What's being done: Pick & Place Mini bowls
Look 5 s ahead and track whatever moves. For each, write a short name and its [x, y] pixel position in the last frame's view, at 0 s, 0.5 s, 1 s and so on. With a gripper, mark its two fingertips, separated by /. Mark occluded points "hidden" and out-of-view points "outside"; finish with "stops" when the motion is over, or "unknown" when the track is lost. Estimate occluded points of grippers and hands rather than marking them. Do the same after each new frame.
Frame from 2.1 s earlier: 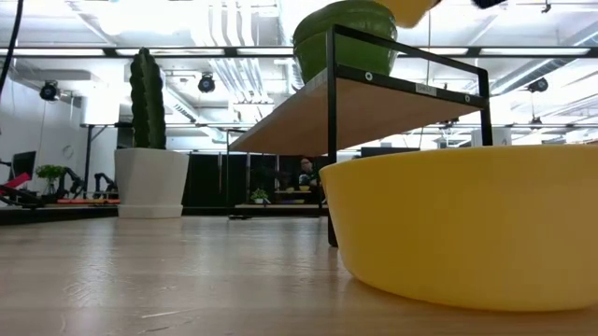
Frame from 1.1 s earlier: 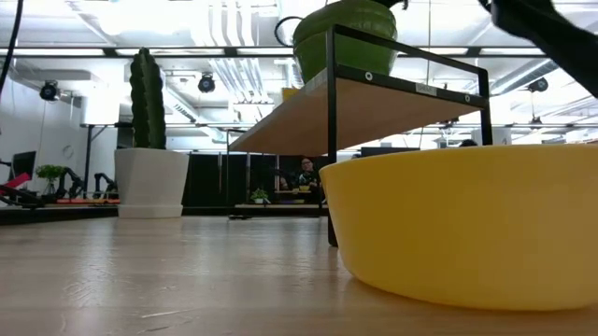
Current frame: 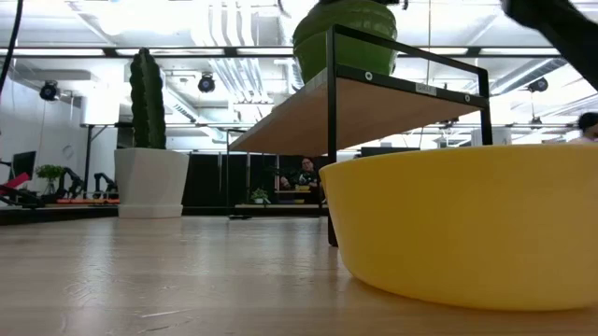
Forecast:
yellow mini bowl: [480, 226] [480, 226] [480, 226] [480, 226] [480, 226] [480, 226] [492, 152] hidden hidden hidden hidden
robot's right gripper: [328, 75]/[339, 86] outside outside outside [492, 82]/[510, 97] [506, 194]/[534, 200] [534, 231]/[535, 231] outside outside [382, 6]/[382, 6] [342, 50]/[342, 50]

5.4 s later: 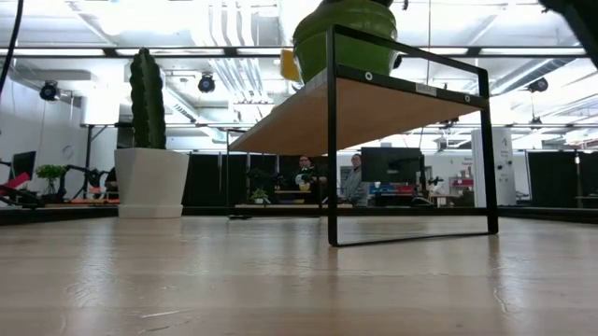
yellow mini bowl: [309, 67] [304, 91] hidden hidden hidden hidden hidden hidden hidden hidden hidden
robot's left gripper: outside outside outside outside outside outside outside [130, 43]/[122, 30] [32, 94]/[19, 73] outside outside
robot's right gripper: [334, 83]/[334, 83] [331, 105]/[331, 105] [329, 107]/[334, 110] [326, 94]/[336, 99] [324, 94]/[324, 94] [328, 112]/[328, 112] [325, 76]/[325, 76] outside outside outside outside

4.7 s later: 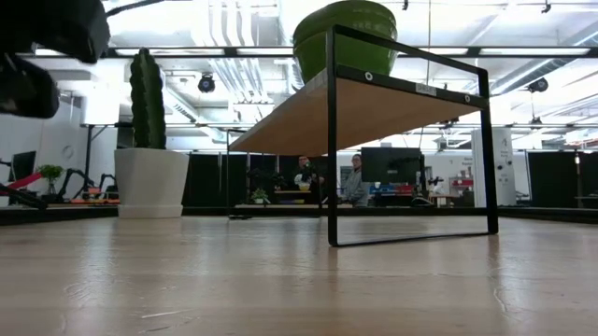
yellow mini bowl: hidden hidden [3, 203] [72, 144] [232, 3] [275, 31] [286, 61] [297, 90] [300, 100] [301, 103] [294, 106]
robot's left gripper: outside outside outside outside [204, 17]/[204, 17] [253, 43]/[253, 43] [287, 81]/[287, 81] [281, 98]/[281, 98] [275, 101]/[284, 96] [279, 86]/[289, 79] [269, 102]/[280, 96]

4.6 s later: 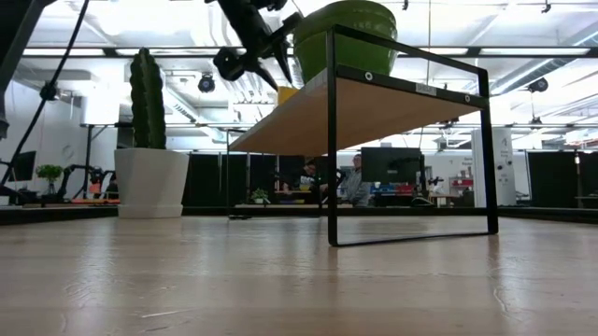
yellow mini bowl: [301, 103] [292, 106] stops
robot's left gripper: [279, 88]/[289, 81] [264, 104]/[275, 99] [267, 87]/[277, 81] [285, 78]/[286, 77] [276, 97]/[276, 97] [275, 79]/[275, 79] outside outside [170, 24]/[170, 23] [134, 32]/[134, 32] [124, 57]/[124, 57]
robot's right gripper: outside outside outside outside outside outside outside [409, 17]/[409, 17] [425, 35]/[425, 35] [449, 29]/[449, 29] [463, 56]/[463, 56]

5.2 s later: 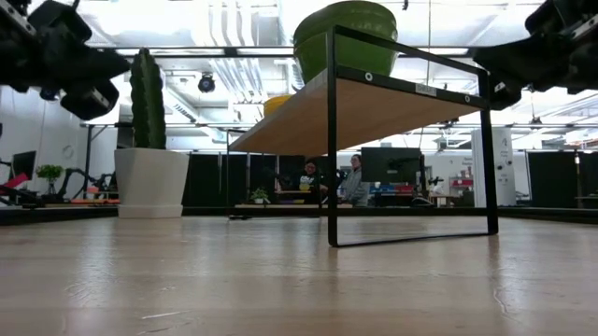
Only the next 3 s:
robot's left gripper: [123, 72]/[123, 72] [128, 88]/[128, 88] stops
robot's right gripper: [467, 65]/[467, 65] [468, 88]/[468, 88] stops

